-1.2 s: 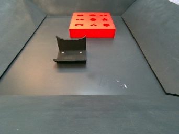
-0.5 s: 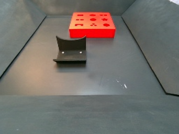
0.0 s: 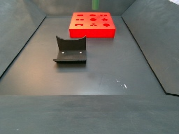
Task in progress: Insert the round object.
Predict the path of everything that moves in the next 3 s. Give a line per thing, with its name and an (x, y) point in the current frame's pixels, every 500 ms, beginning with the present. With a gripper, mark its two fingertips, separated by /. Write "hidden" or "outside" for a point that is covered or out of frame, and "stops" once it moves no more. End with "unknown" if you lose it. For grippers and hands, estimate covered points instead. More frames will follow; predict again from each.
green cylinder peg: (95, 4) (93, 8) (93, 9) (92, 10) (94, 10) (94, 12) (94, 14)
robot gripper: outside (90, 4)/(98, 4) (89, 5)/(97, 5) (88, 7)/(96, 7) (90, 8)/(98, 8) (91, 11)/(98, 10) (91, 13)/(98, 13)

